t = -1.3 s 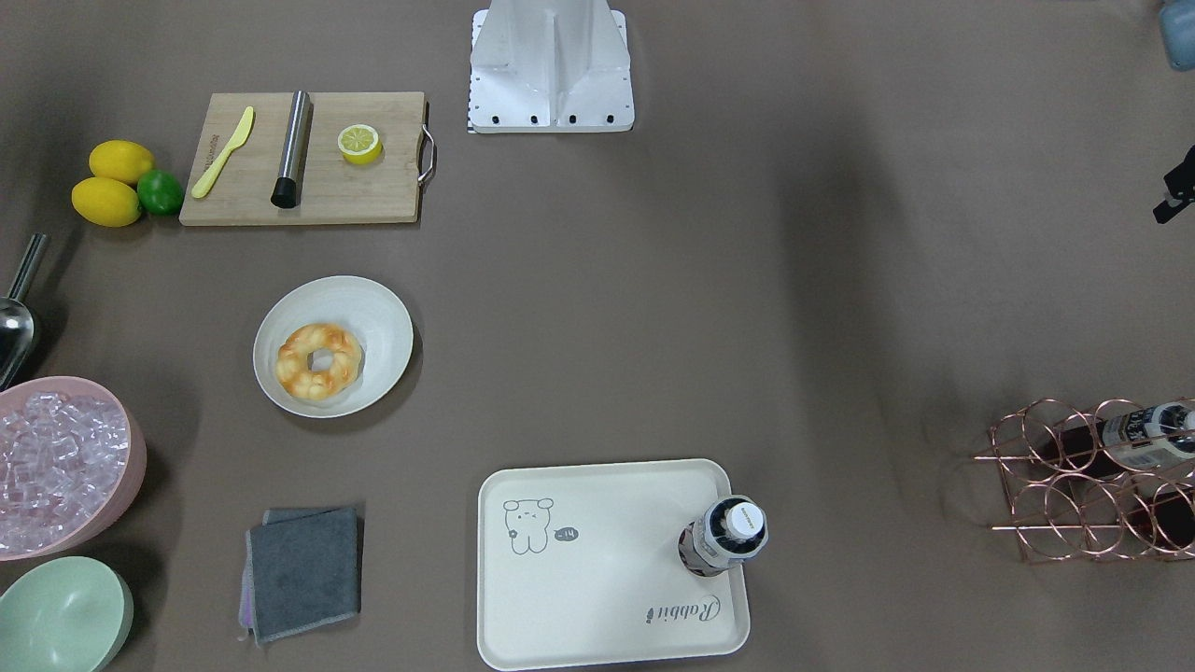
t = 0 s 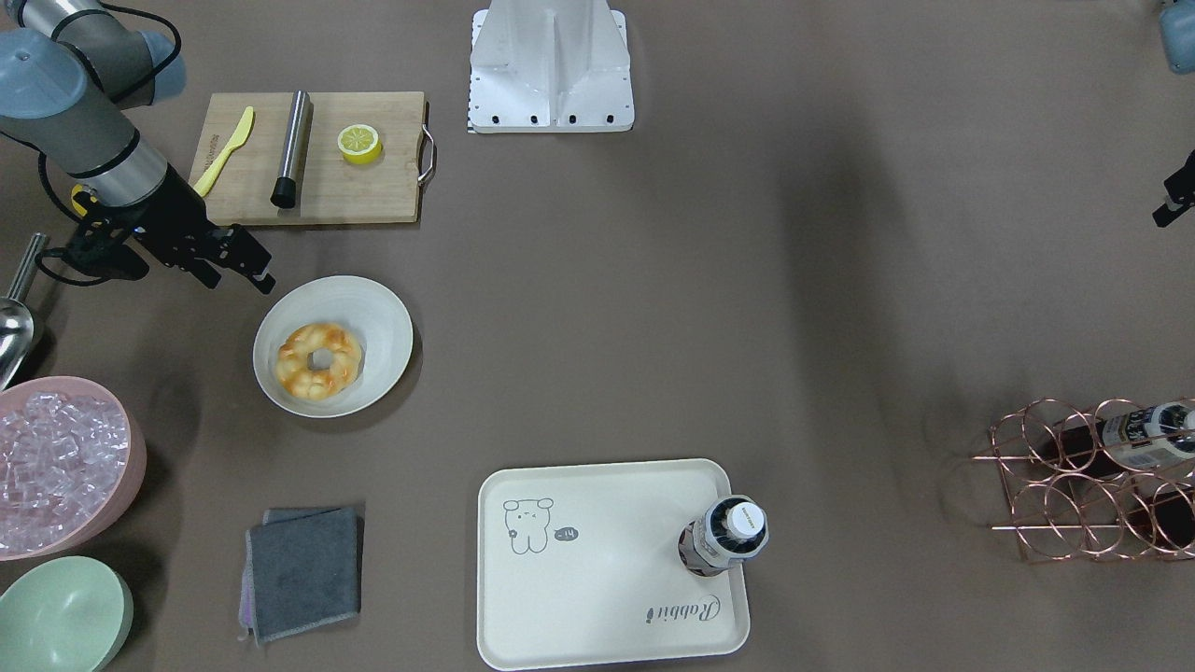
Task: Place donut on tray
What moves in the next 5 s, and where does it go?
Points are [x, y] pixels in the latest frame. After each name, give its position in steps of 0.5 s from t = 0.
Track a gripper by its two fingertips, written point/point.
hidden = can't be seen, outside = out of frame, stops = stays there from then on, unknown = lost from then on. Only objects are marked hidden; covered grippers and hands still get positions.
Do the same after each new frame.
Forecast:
white round plate: [332, 345] [332, 345] [332, 345] [343, 340] [354, 333] [366, 327] [423, 375] [479, 423] [532, 470] [549, 499] [567, 528]
golden glazed donut: [317, 362] [317, 362] [317, 362] [339, 354] [364, 345] [388, 336] [445, 386] [502, 435] [554, 483] [571, 513] [588, 543]
left gripper: [269, 289]/[258, 282] [289, 298]/[277, 292] [310, 307]/[297, 303] [308, 308]/[298, 304] [304, 308]/[297, 304] [301, 308]/[297, 304] [357, 349]/[352, 346] [413, 390]/[408, 387] [466, 430]/[460, 426] [490, 456]/[484, 452] [514, 482]/[507, 478]

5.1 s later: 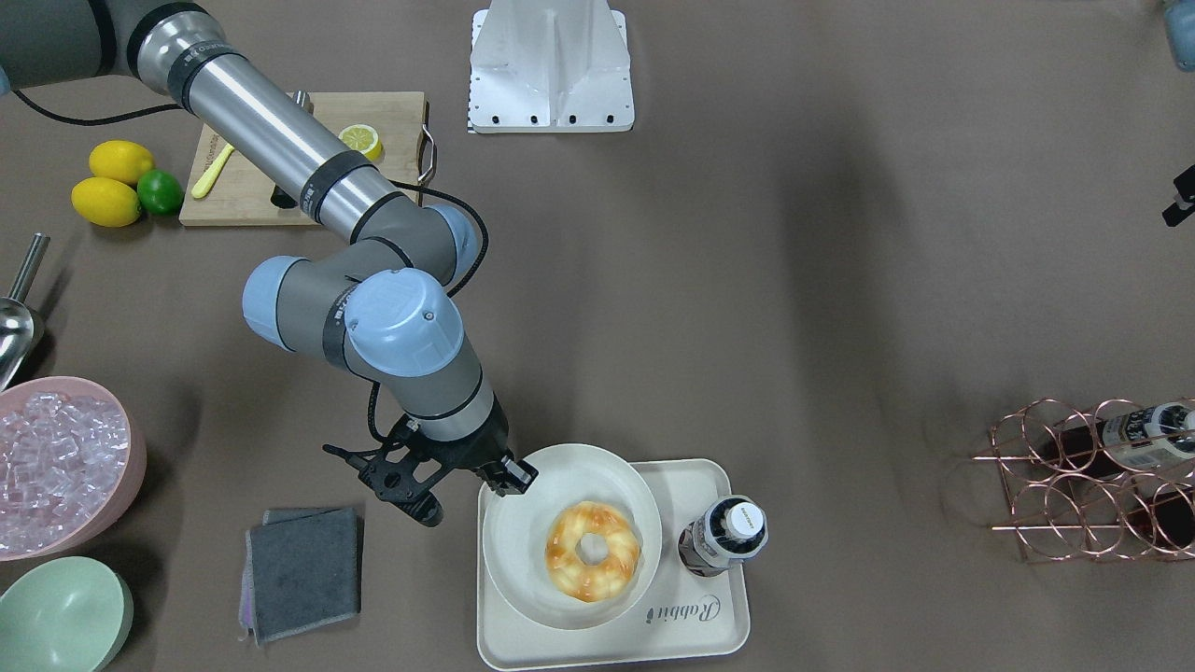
white round plate: [571, 536] [581, 548] [585, 554] stops
golden glazed donut: [592, 551] [602, 563] [604, 569] stops
left gripper: [521, 489]/[513, 485] [535, 501]/[528, 498] [541, 506]/[532, 502] [549, 512]/[534, 505] [491, 496]/[474, 487] [385, 463]/[370, 455] [278, 430]/[266, 423] [180, 400]/[169, 393] [95, 373]/[86, 368] outside outside

